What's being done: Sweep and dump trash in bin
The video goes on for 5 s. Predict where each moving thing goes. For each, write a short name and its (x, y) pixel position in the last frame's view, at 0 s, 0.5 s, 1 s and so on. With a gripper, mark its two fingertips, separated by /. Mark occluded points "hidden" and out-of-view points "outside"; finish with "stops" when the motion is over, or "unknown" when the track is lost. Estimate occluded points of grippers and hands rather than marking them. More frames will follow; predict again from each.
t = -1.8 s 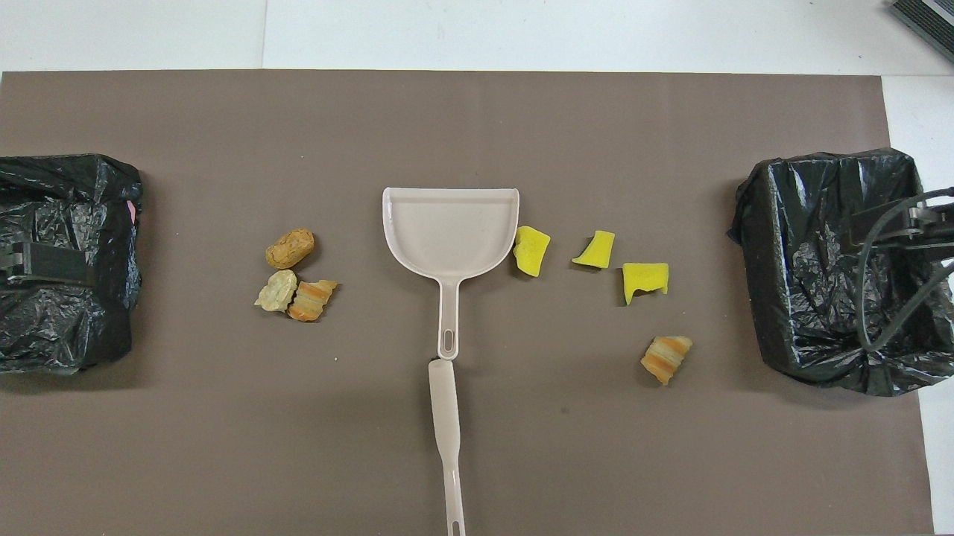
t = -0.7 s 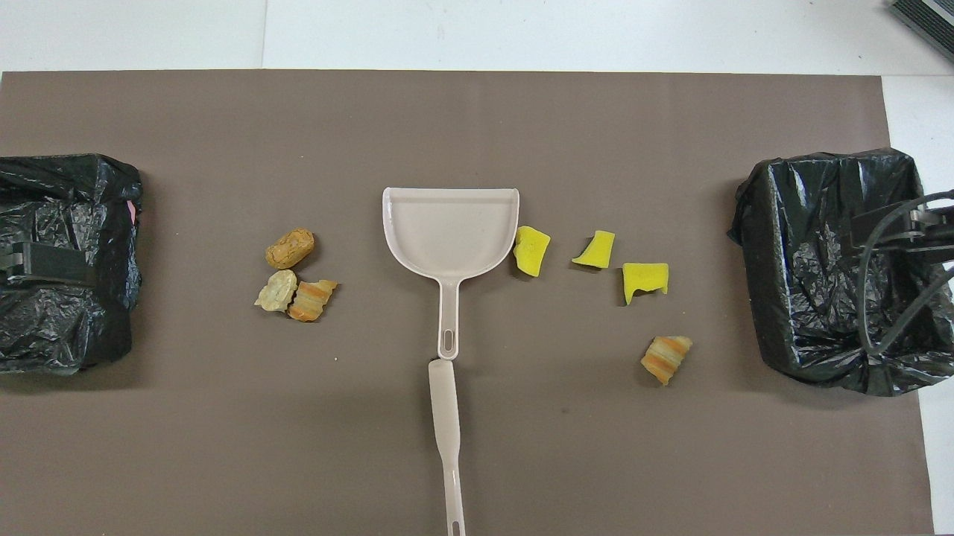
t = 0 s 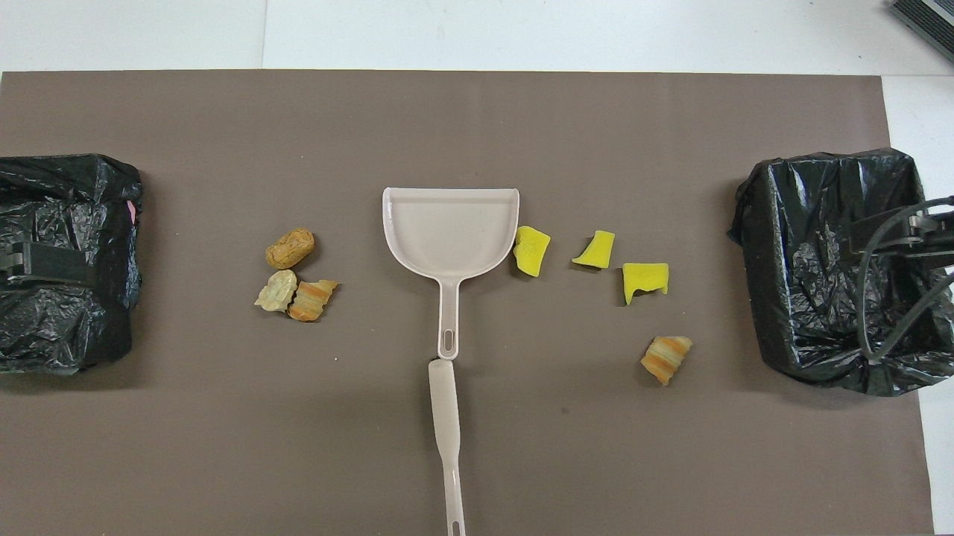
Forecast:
robot's left gripper: (83, 277)/outside (83, 277)/outside (83, 277)/outside (83, 277)/outside (83, 277)/outside (83, 277)/outside (86, 277)/outside (97, 278)/(7, 290) (162, 270)/(80, 276) (201, 298)/(122, 299) (243, 314)/(166, 313)

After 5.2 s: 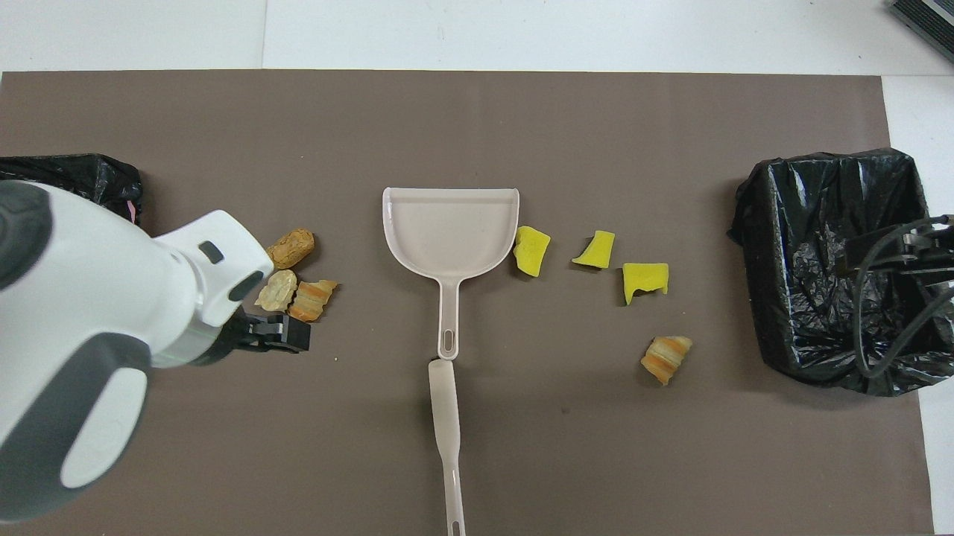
beige hand brush: (447, 441) (447, 441) (447, 441) (447, 441) (447, 441) (443, 440) (397, 431) (302, 369) (206, 304) (197, 295) (200, 295)
robot's left gripper: (291, 342)/(215, 341) (397, 421)/(326, 418) (482, 485)/(421, 485) (475, 488)/(418, 489) (476, 485)/(420, 485) (462, 478)/(428, 479) (411, 464)/(394, 465) (315, 402)/(298, 404) (211, 338)/(194, 341) (205, 330)/(189, 332) (208, 331)/(192, 333)
robot's right gripper: (922, 271)/(841, 264) (922, 274)/(841, 268) (921, 277)/(840, 271) (921, 278)/(840, 272) (922, 280)/(841, 273) (920, 280)/(840, 274) (918, 279)/(837, 273) (847, 255)/(769, 249) (697, 227)/(629, 215) (547, 237)/(490, 221) (461, 293)/(407, 280)

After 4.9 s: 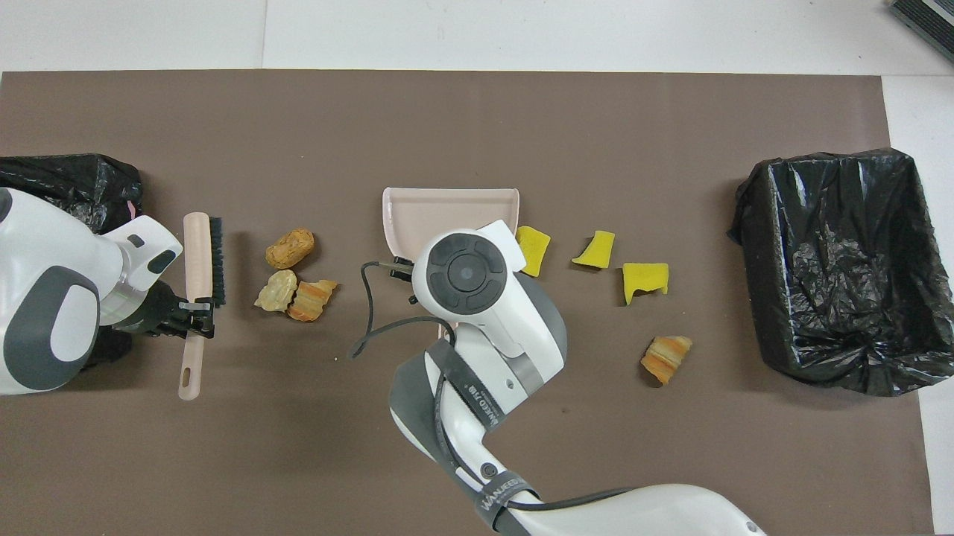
beige dustpan: (450, 246) (450, 246) (453, 246) (471, 220) (486, 221) (494, 243) (494, 262) (481, 272) (471, 274) stops
beige hand brush: (200, 295) (203, 296) (203, 296) (203, 296) (201, 300) (208, 308) (247, 315) (309, 326) (379, 336) (334, 308) (294, 256)
brown oval nugget: (291, 247) (291, 247) (291, 247) (291, 247) (291, 247) (291, 247) (301, 246) (334, 240) (360, 233) stops
striped bread piece: (276, 290) (276, 290) (276, 290) (276, 290) (276, 290) (276, 290) (294, 290) (342, 292) (430, 307) (441, 308) (441, 308)
striped bread piece: (312, 299) (312, 299) (312, 299) (312, 299) (312, 299) (312, 299) (329, 296) (373, 287) (447, 257) (471, 245) (475, 243)
robot's left gripper: (207, 330)/(191, 332) (209, 332)/(193, 334) (209, 332)/(193, 334) (210, 333)/(194, 335) (208, 334)/(192, 336) (212, 345)/(196, 348) (253, 348)/(238, 350) (314, 355)/(299, 356) (393, 367)/(377, 369) (365, 347)/(349, 349) (278, 283)/(263, 282)
robot's right gripper: (467, 286)/(412, 272) (470, 299)/(418, 290) (457, 314)/(438, 312) (494, 282)/(476, 282) (548, 275)/(532, 286) (579, 268)/(570, 285) (577, 256)/(575, 275) (559, 257)/(558, 276) (551, 259)/(551, 277) stops

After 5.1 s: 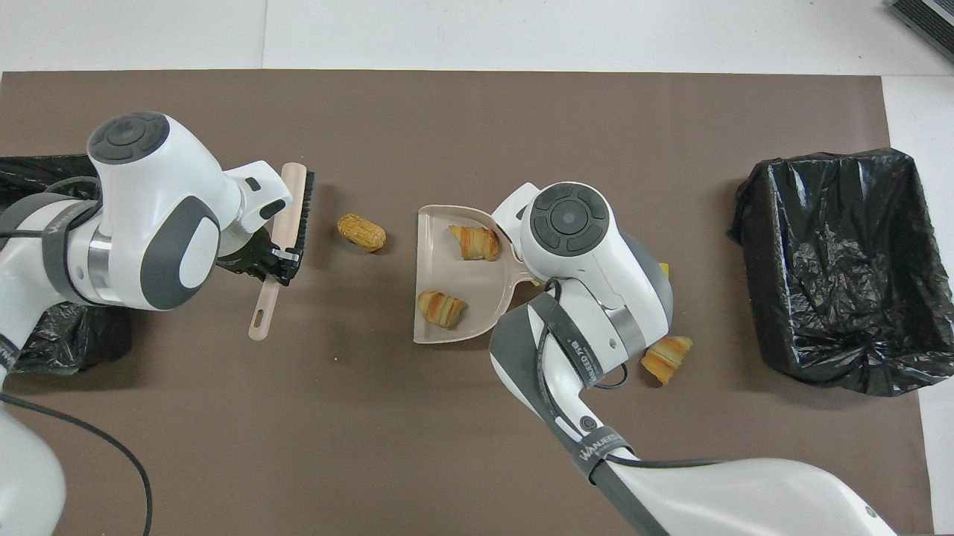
beige dustpan: (471, 274) (471, 274) (471, 275) (472, 268) (521, 244) (651, 223) (808, 235) (906, 270) (934, 286) (940, 288) (890, 278)
beige hand brush: (286, 243) (348, 271) (396, 300) (352, 297) (301, 305) (342, 346) (428, 404) (447, 430) stops
brown oval nugget: (361, 232) (398, 244) (440, 263) (440, 255) (486, 233) (615, 211) (769, 223) (854, 256) (841, 272) (820, 272) (820, 272)
striped bread piece: (441, 308) (441, 308) (443, 310) (440, 303) (485, 282) (613, 264) (769, 278) (863, 307) (851, 322) (808, 329) (808, 329)
striped bread piece: (475, 243) (475, 243) (477, 244) (478, 237) (523, 211) (649, 190) (803, 200) (893, 230) (879, 245) (845, 247) (826, 242)
robot's left gripper: (284, 278)/(269, 276) (344, 301)/(330, 298) (396, 331)/(381, 329) (368, 342)/(352, 339) (268, 330)/(252, 328) (333, 386)/(316, 385) (444, 435)/(427, 435) (459, 458)/(443, 459) (471, 446)/(421, 450) (410, 354)/(353, 368) (340, 302)/(283, 320)
robot's right gripper: (551, 259)/(550, 277) (551, 259)/(550, 278) (554, 262)/(553, 280) (546, 261)/(546, 279) (598, 230)/(598, 249) (744, 207)/(745, 227) (936, 220)/(936, 241) outside outside outside outside

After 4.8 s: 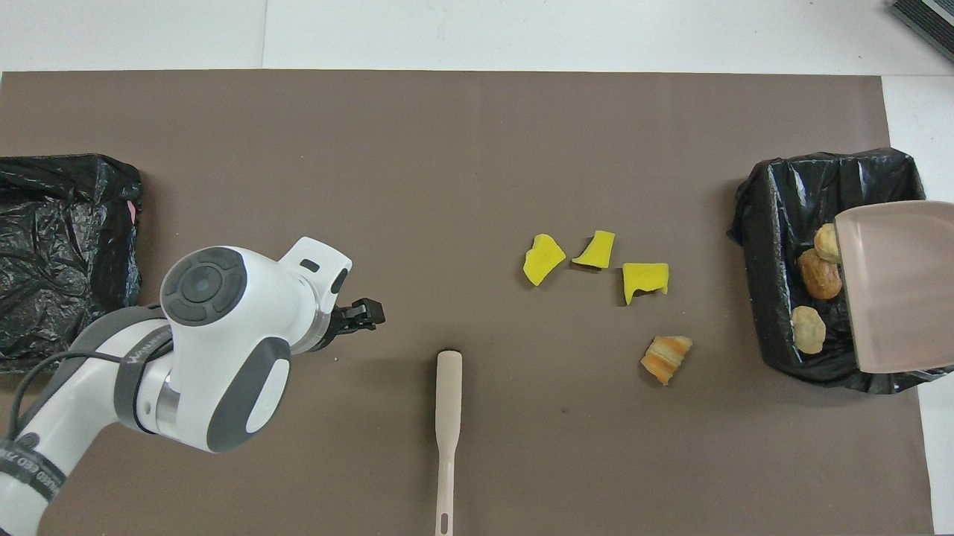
beige dustpan: (927, 286) (819, 263) (711, 241) (608, 219) (515, 204) (460, 195) (447, 191) stops
striped bread piece: (832, 243) (814, 240) (801, 238) stops
robot's left gripper: (368, 321)/(312, 339) (270, 287)/(209, 300) (186, 285)/(112, 291) (128, 281)/(40, 280) (127, 283)/(36, 281) (105, 281)/(13, 283) (112, 269)/(20, 269) (146, 185)/(64, 186) (294, 147)/(229, 156) (437, 200)/(379, 195) (465, 259)/(411, 249)
robot's right gripper: outside outside (812, 270)/(800, 291) (681, 284)/(663, 296) (543, 279)/(523, 283) (460, 261)/(442, 262) (475, 237)/(421, 236) (516, 283)/(452, 281) (505, 376)/(444, 375) (504, 442)/(444, 441) (475, 467)/(422, 464)

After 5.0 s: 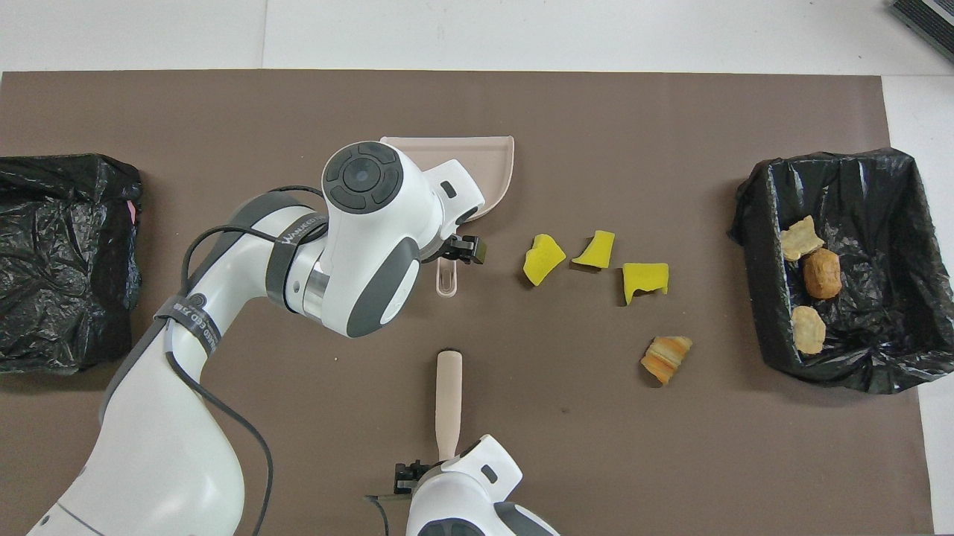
beige dustpan: (447, 191) (447, 191) (460, 179) (386, 180) (359, 219) (396, 256) (427, 263) (440, 267) (448, 282) stops
beige hand brush: (447, 436) (447, 436) (455, 441) (507, 424) (578, 377) (654, 371) (689, 390) (667, 357) (617, 322) (555, 322) (519, 321)
striped bread piece: (666, 359) (666, 359) (666, 359) (666, 359) (666, 359) (666, 359) (666, 359) (641, 331) (597, 298) (528, 303) (483, 308)
yellow sponge scrap: (543, 259) (543, 259) (543, 259) (543, 259) (543, 259) (543, 259) (543, 259) (543, 259) (543, 259) (480, 277) (433, 291)
yellow sponge scrap: (596, 250) (596, 250) (596, 250) (596, 250) (596, 250) (596, 250) (596, 250) (596, 250) (572, 230) (546, 213) (538, 210)
yellow sponge scrap: (644, 280) (644, 280) (644, 280) (644, 280) (644, 280) (644, 280) (644, 280) (635, 274) (596, 252) (518, 256) (467, 264)
robot's left gripper: (465, 256)/(411, 246) (467, 274)/(425, 265) (437, 257)/(418, 252) (327, 232)/(311, 220) (262, 253)/(253, 234) (302, 294)/(296, 275) (335, 300)/(329, 281) (344, 302)/(339, 284) (356, 314)/(351, 295) stops
robot's right gripper: (476, 466)/(422, 464) (467, 466)/(432, 464) (461, 472)/(446, 471) (506, 460)/(490, 456) (582, 405)/(566, 402) (662, 393)/(646, 390) (695, 431)/(679, 426) (670, 389)/(654, 384) (615, 341)/(601, 337) (559, 349)/(544, 347) (524, 359)/(509, 362)

